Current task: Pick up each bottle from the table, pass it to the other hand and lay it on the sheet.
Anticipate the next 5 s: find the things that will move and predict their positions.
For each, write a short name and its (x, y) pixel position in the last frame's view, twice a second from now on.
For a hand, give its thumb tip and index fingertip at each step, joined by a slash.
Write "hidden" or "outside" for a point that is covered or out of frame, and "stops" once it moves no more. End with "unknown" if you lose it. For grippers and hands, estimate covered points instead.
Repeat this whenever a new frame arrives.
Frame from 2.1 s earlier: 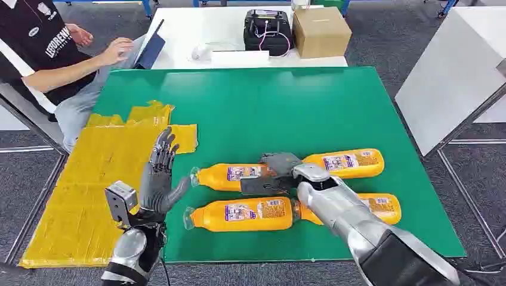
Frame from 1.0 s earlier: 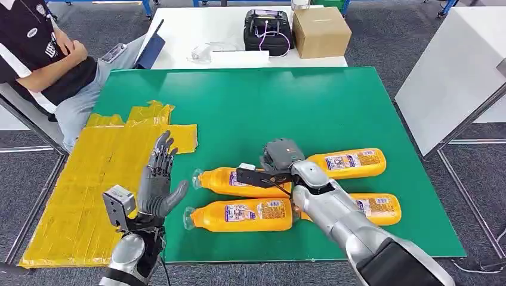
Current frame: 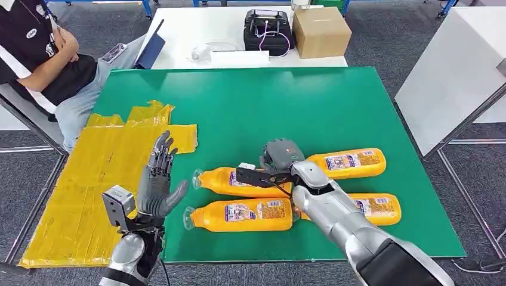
orange detergent bottle: (244, 182) (244, 181) (244, 181) (244, 181) (244, 181) (244, 180) (245, 177) (246, 176) (246, 178) (243, 172) (236, 161)
left robot hand: (186, 182)/(176, 149) (185, 182)/(175, 149) (183, 182)/(173, 149) (183, 182)/(173, 149) (183, 182)/(172, 149) (182, 182)/(171, 150) (179, 182)/(168, 152) (176, 181)/(165, 152) (176, 181)/(165, 152) (179, 183)/(167, 152) (184, 186)/(171, 153)
right robot hand: (266, 180)/(261, 160) (253, 181)/(250, 152) (227, 182)/(229, 136) (228, 181)/(229, 138) (240, 192)/(229, 143) (245, 194)/(233, 149) (255, 202)/(246, 160) (259, 201)/(247, 163) (263, 198)/(253, 163) (262, 192)/(255, 156) (258, 183)/(253, 145)
human hand on the left: (62, 31)/(55, 27) (62, 31)/(55, 27) (62, 31)/(55, 27) (62, 31)/(55, 27) (62, 31)/(55, 27) (62, 31)/(55, 27) (62, 31)/(55, 27) (62, 31)/(55, 27) (64, 31)/(58, 28) (73, 33)/(70, 31) (85, 34)/(87, 36)

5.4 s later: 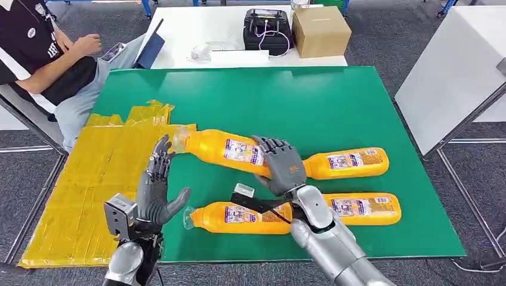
orange detergent bottle: (230, 152) (229, 138) (218, 141) (194, 159) (185, 169) (185, 170) (185, 171) (186, 171) (186, 171) (172, 147) (167, 147)
left robot hand: (188, 189)/(173, 153) (199, 183)/(188, 143) (207, 182)/(193, 141) (203, 178)/(192, 136) (203, 179)/(193, 136) (201, 180)/(194, 141) (201, 180)/(198, 150) (201, 180)/(200, 155) (203, 181)/(201, 155) (191, 164)/(183, 124) (185, 164)/(182, 124)
right robot hand: (255, 176)/(252, 137) (243, 170)/(254, 128) (232, 174)/(242, 132) (210, 193)/(215, 148) (203, 202)/(203, 156) (202, 202)/(201, 157) (202, 203)/(201, 158) (202, 203)/(202, 158) (202, 205)/(203, 156) (207, 198)/(215, 139) (210, 195)/(221, 133)
human hand on the left: (96, 36)/(101, 39) (117, 45)/(125, 53) (115, 50)/(118, 55) (112, 53)/(118, 58) (111, 52)/(120, 58) (108, 50)/(119, 58) (112, 51)/(122, 58) stops
human hand on the right: (70, 43)/(66, 51) (74, 47)/(70, 55) (74, 47)/(70, 55) (76, 48)/(72, 56) (77, 49)/(74, 58) stops

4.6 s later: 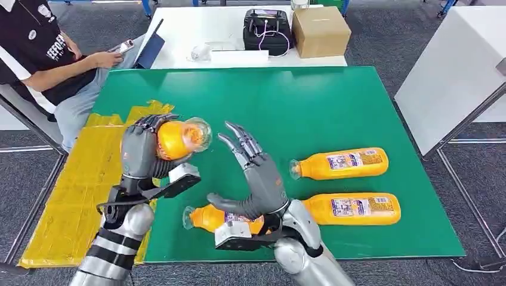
orange detergent bottle: (168, 141) (167, 148) (165, 156) (169, 160) (189, 142) (203, 122) stops
left robot hand: (188, 160)/(179, 116) (185, 165)/(183, 126) (181, 171)/(187, 137) (180, 178)/(189, 145) (187, 183)/(188, 141) (187, 179)/(185, 138) (188, 175)/(182, 134) (176, 148)/(142, 109) (165, 137)/(123, 98) stops
right robot hand: (209, 197)/(218, 135) (211, 195)/(222, 133) (213, 194)/(226, 130) (214, 194)/(226, 130) (211, 195)/(222, 131) (210, 195)/(222, 132) (210, 196)/(218, 133) (231, 215)/(217, 167) (243, 226)/(221, 183) (246, 232)/(221, 192) (251, 234)/(225, 195)
human hand on the left: (115, 52)/(123, 56) (114, 52)/(122, 57) (112, 52)/(120, 57) (111, 52)/(119, 58) (112, 52)/(120, 58) (112, 52)/(121, 58) (113, 52)/(122, 58) (111, 50)/(119, 55) (104, 70)/(110, 79) (104, 81)/(111, 92) (110, 98)/(111, 113)

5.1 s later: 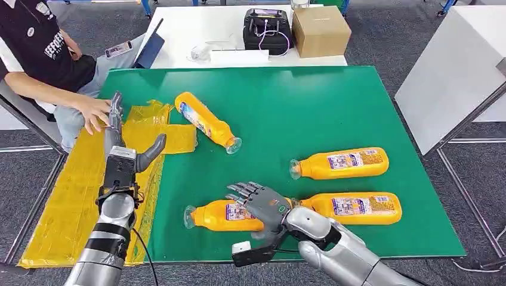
orange detergent bottle: (206, 121) (206, 121) (206, 121) (206, 121) (206, 121) (205, 122) (204, 123) (204, 117) (210, 109) (213, 99) (209, 97)
orange detergent bottle: (241, 215) (241, 215) (243, 201) (243, 201) (243, 202) (243, 200) (243, 195) (241, 190) (239, 165) (243, 150) (233, 152)
left robot hand: (164, 135)/(120, 95) (164, 135)/(120, 95) (161, 138)/(119, 100) (160, 140)/(117, 103) (162, 141)/(119, 104) (164, 140)/(123, 104) (166, 141)/(126, 106) (167, 143)/(128, 109) (169, 147)/(131, 114) (179, 153)/(151, 123) (196, 168)/(177, 122)
right robot hand: (252, 235)/(225, 196) (253, 235)/(227, 197) (263, 218)/(245, 176) (268, 215)/(251, 174) (268, 216)/(252, 175) (268, 214)/(253, 178) (266, 210)/(254, 178) (264, 208)/(255, 174) (260, 190)/(260, 153) (263, 181)/(270, 141) (253, 185)/(262, 143)
human hand on the left: (111, 102)/(111, 118) (126, 103)/(142, 115) (131, 106)/(147, 115) (145, 84)/(156, 86) (164, 78)/(177, 84) (170, 82)/(183, 90) (174, 87)/(185, 88) (176, 93)/(186, 83) (176, 92)/(186, 87) (177, 92)/(187, 86) (174, 88)/(181, 90)

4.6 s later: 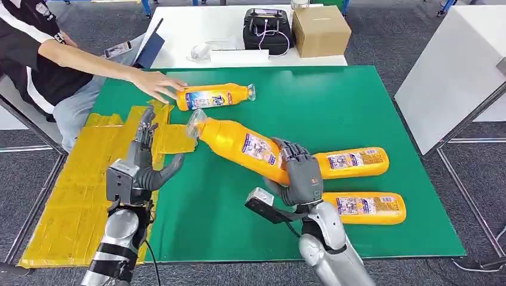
orange detergent bottle: (213, 97) (207, 97) (200, 96) (187, 83) (169, 73) (161, 65) (174, 56) stops
orange detergent bottle: (244, 148) (230, 153) (210, 164) (202, 167) (197, 169) (197, 170) (197, 170) (196, 168) (187, 155) (174, 145) (162, 142)
left robot hand: (182, 155)/(157, 125) (199, 172)/(182, 122) (211, 182)/(198, 119) (209, 182)/(202, 132) (206, 182)/(205, 143) (205, 181)/(207, 150) (208, 181)/(210, 151) (209, 180)/(211, 149) (207, 166)/(195, 130) (195, 160)/(183, 122) (181, 159)/(176, 122)
right robot hand: (264, 179)/(273, 139) (250, 186)/(259, 143) (233, 196)/(239, 151) (227, 199)/(231, 153) (223, 200)/(226, 155) (221, 200)/(225, 156) (219, 202)/(223, 153) (219, 204)/(224, 150) (218, 203)/(225, 148) (217, 197)/(230, 140) (216, 191)/(234, 133)
human hand on the left: (178, 92)/(187, 85) (173, 87)/(180, 91) (172, 88)/(172, 96) (163, 86)/(165, 97) (154, 88)/(159, 99) (157, 86)/(165, 96) (169, 77)/(177, 88) (126, 50)/(132, 56) (111, 54)/(118, 58) (112, 55)/(119, 60) (115, 54)/(122, 58)

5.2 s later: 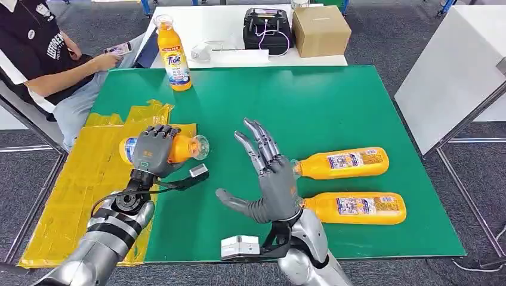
orange detergent bottle: (162, 149) (157, 154) (164, 158) (190, 138) (206, 122) (210, 117) (208, 120) stops
left robot hand: (179, 164)/(180, 130) (172, 169)/(176, 134) (177, 179)/(188, 137) (185, 177)/(189, 138) (197, 174)/(187, 133) (198, 166)/(175, 125) (181, 167)/(153, 134) (177, 179)/(159, 150) (176, 179)/(162, 150) (175, 175)/(163, 145) (178, 170)/(167, 139)
right robot hand: (217, 191)/(235, 133) (216, 193)/(234, 134) (216, 195)/(232, 137) (216, 195)/(232, 137) (218, 196)/(233, 139) (229, 195)/(242, 139) (283, 184)/(292, 136) (331, 187)/(340, 142) (348, 180)/(355, 138) (357, 169)/(361, 132) (362, 160)/(363, 129)
human hand on the right: (78, 51)/(76, 60) (78, 51)/(76, 60) (78, 51)/(76, 60) (79, 51)/(76, 60) (79, 51)/(76, 60) (79, 51)/(76, 60) (80, 51)/(77, 60) (82, 53)/(80, 61) (95, 50)/(92, 57) (109, 45)/(107, 52) (123, 42)/(120, 48)

